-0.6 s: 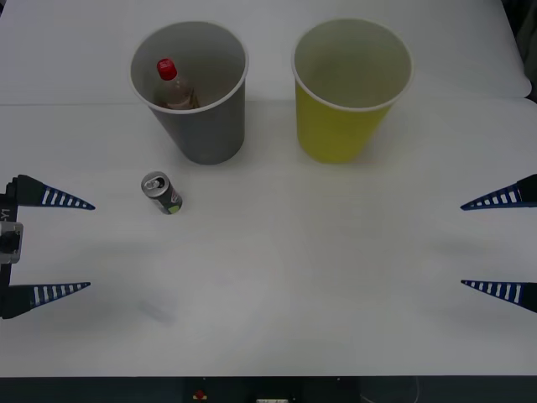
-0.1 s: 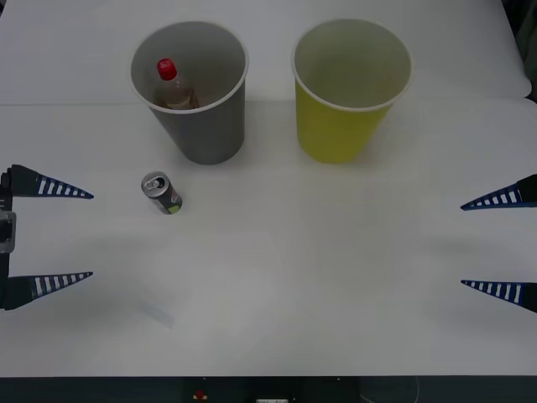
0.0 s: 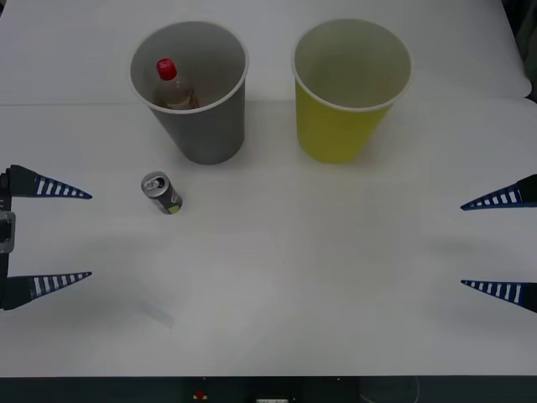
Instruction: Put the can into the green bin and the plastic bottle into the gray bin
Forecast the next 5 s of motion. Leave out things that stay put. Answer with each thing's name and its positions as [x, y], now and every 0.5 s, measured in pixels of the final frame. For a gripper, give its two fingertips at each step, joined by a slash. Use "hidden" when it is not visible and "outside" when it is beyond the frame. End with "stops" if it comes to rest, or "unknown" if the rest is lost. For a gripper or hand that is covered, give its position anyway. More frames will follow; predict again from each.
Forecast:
black drink can: [162, 193] [162, 193] [162, 193] [162, 193] [162, 193] [162, 193] [162, 193] [162, 193] [166, 194] [166, 197] [158, 205]
robot's left gripper: [90, 270]/[91, 201] [83, 274]/[75, 211] [105, 269]/[87, 214] [120, 258]/[92, 214] [144, 240]/[108, 213] [171, 219]/[136, 196] [185, 202]/[150, 181] [193, 196]/[157, 176] [182, 188]/[173, 183] [181, 189]/[179, 188] [176, 199]/[174, 197]

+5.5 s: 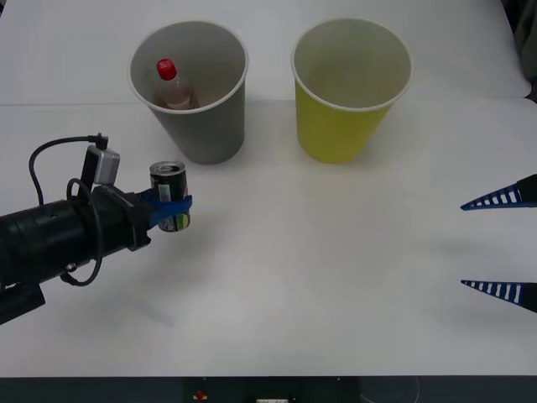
black drink can: [170, 196] [195, 167] [234, 105] [293, 50] [348, 31] [360, 51] [349, 115] [350, 109] stops
robot's left gripper: [188, 193]/[186, 192] [212, 170]/[210, 168] [249, 114]/[246, 113] [306, 58]/[303, 56] [363, 30]/[360, 28] [379, 36]/[368, 30] [394, 52]/[346, 21] [338, 57]/[300, 17] [268, 112]/[239, 56] [201, 194]/[189, 126] [148, 250]/[146, 179]

